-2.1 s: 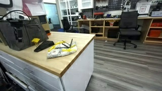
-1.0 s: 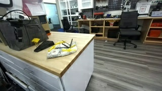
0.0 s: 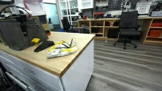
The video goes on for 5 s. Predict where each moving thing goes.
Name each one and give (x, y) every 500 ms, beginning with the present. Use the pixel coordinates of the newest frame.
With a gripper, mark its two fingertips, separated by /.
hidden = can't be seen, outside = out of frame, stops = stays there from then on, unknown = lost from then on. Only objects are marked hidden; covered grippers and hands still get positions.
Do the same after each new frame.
yellow T-handle hex key: (38, 41) (38, 41) (38, 41) (38, 41) (38, 41) (38, 41) (38, 41) (38, 41) (38, 40) (38, 40) (37, 37)
gripper: (27, 36)/(27, 33) (29, 36)/(31, 32) (31, 37)/(35, 34) (33, 39)/(36, 36) (36, 39)/(39, 36) (36, 40)/(39, 37) (36, 38)/(39, 36) (37, 39)/(39, 37) (38, 39)/(38, 38) (37, 39)/(38, 38) (36, 36)/(37, 35)

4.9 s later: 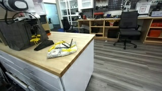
yellow T-handle hex key: (37, 38) (36, 35) (41, 32) (46, 30) (53, 32) (57, 36) (56, 40) (55, 43) (56, 42) (59, 49) (59, 49)
gripper: (36, 37)/(37, 36) (36, 33)/(36, 33) (37, 30)/(38, 30) (45, 27)/(45, 27) (52, 30)/(52, 30) (56, 34)/(56, 34) (55, 38)/(55, 39) (53, 40)/(53, 42) (54, 39)/(54, 41) (54, 37)/(53, 41) (48, 38)/(47, 42)

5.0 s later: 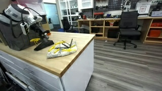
gripper: (48, 38)/(47, 42) (40, 36)/(40, 37) (38, 33)/(39, 32) (35, 33)/(36, 32) (35, 36)/(36, 34) (36, 37)/(37, 35) (36, 38)/(37, 36) (37, 39)/(37, 37) (37, 39)/(37, 38) (37, 38)/(37, 38) (36, 38)/(37, 37)

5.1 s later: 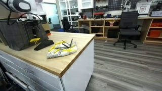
yellow T-handle hex key: (36, 41) (36, 41) (36, 41) (36, 41) (36, 41) (35, 40) (34, 35) (33, 29) (34, 24) (39, 26) (45, 36)
gripper: (36, 38)/(36, 36) (36, 39)/(37, 36) (39, 39)/(40, 37) (40, 40)/(40, 38) (40, 41)/(40, 40) (40, 40)/(40, 39) (39, 34)/(39, 34) (38, 26)/(38, 26) (39, 22)/(39, 22) (44, 23)/(44, 23) (50, 33)/(50, 33)

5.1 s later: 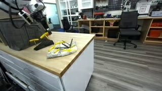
yellow T-handle hex key: (46, 37) (52, 42) (55, 43) (59, 46) (60, 48) stops
gripper: (51, 34)/(51, 34) (55, 37)/(55, 38) (56, 36)/(56, 38) (56, 36)/(56, 39) (54, 34)/(54, 40) (47, 37)/(47, 40) (39, 33)/(40, 35) (35, 33)/(36, 33) (33, 34)/(34, 33) (33, 38)/(34, 36) (34, 41)/(34, 38)

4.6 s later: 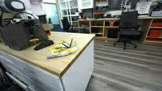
black hex key stand: (44, 45) (44, 45) (44, 45) (45, 45) (46, 44) (46, 44) (46, 44) (46, 44) (46, 44) (46, 44) (48, 43)
yellow T-handle hex key: (35, 42) (35, 42) (35, 42) (36, 42) (38, 42) (39, 42) (38, 42) (37, 42) (38, 42) (38, 42) (39, 41)
gripper: (33, 39)/(34, 36) (34, 41)/(34, 39) (34, 41)/(34, 40) (35, 41)/(35, 41) (38, 41)/(37, 41) (38, 41)/(38, 41) (37, 41)/(37, 41) (36, 41)/(36, 40) (37, 41)/(37, 40) (37, 41)/(37, 40) (39, 39)/(40, 39)

